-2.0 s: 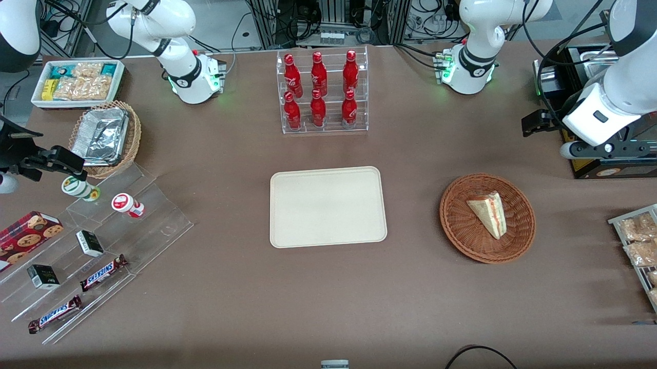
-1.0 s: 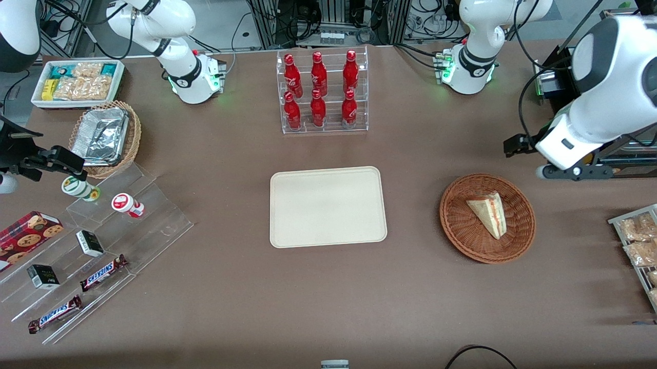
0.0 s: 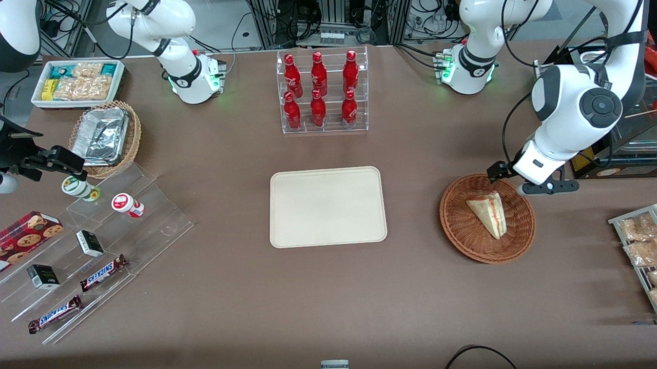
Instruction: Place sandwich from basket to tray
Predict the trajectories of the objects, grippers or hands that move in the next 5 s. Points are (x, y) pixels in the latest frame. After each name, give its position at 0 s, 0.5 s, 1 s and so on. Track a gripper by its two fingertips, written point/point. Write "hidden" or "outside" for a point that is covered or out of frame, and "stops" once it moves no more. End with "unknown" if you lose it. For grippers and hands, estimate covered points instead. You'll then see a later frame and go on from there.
triangular sandwich: (489, 213) (489, 213) (489, 213) (489, 213) (489, 213) (489, 213) (479, 212) (469, 210) (458, 208) (414, 206) (369, 204)
gripper: (493, 181)/(524, 178) (491, 193)/(516, 181) (487, 199)/(508, 184) (485, 209)/(507, 194) (480, 211)/(503, 196) (479, 209)/(502, 194) (480, 206)/(495, 197) (487, 205)/(493, 201) (463, 194)/(467, 192) (409, 182)/(414, 181) (367, 186)/(371, 185)

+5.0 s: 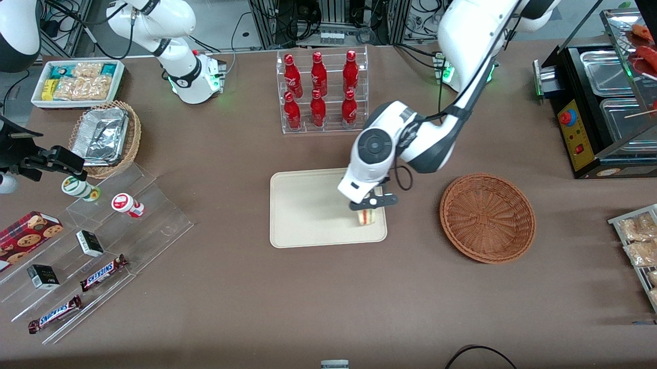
triangular sandwich: (364, 204) (339, 203) (330, 205) stops
gripper: (363, 186)/(368, 186) (334, 187)/(338, 186) (327, 191)/(331, 190) (328, 192)/(332, 191) (325, 190)/(330, 189) (316, 193)/(336, 188) (314, 188)/(342, 181) (336, 188)/(366, 184) (366, 187)/(399, 185) (403, 183)/(437, 184) (442, 159)/(479, 166)

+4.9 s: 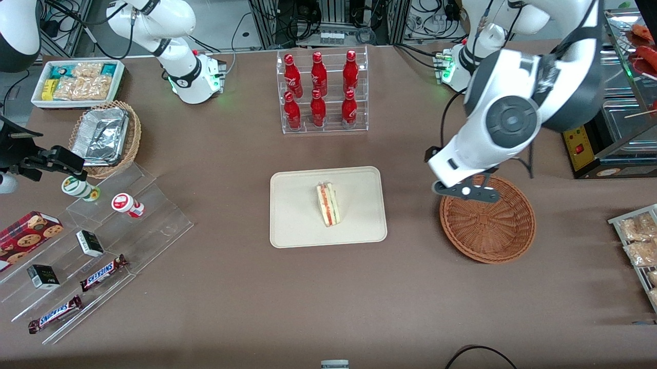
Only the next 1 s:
gripper: (437, 163)/(473, 168) (458, 157)/(495, 162) (481, 148)/(519, 155)

